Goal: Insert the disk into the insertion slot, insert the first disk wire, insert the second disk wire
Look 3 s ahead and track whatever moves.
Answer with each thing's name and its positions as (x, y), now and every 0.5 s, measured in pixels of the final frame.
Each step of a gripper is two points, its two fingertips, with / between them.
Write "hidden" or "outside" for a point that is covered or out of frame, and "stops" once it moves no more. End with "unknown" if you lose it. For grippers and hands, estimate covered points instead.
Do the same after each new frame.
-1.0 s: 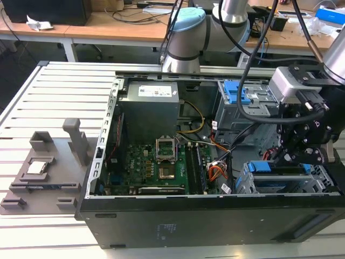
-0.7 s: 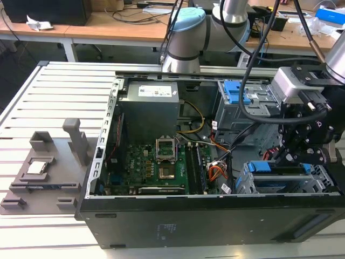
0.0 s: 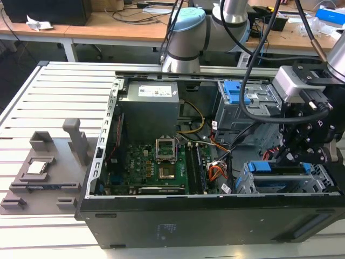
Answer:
gripper: (284, 155)/(285, 157) (283, 155)/(285, 157) (283, 156)/(284, 158) (284, 159)/(285, 161) (285, 154)/(288, 160) (289, 147)/(292, 151) (291, 147)/(291, 147)

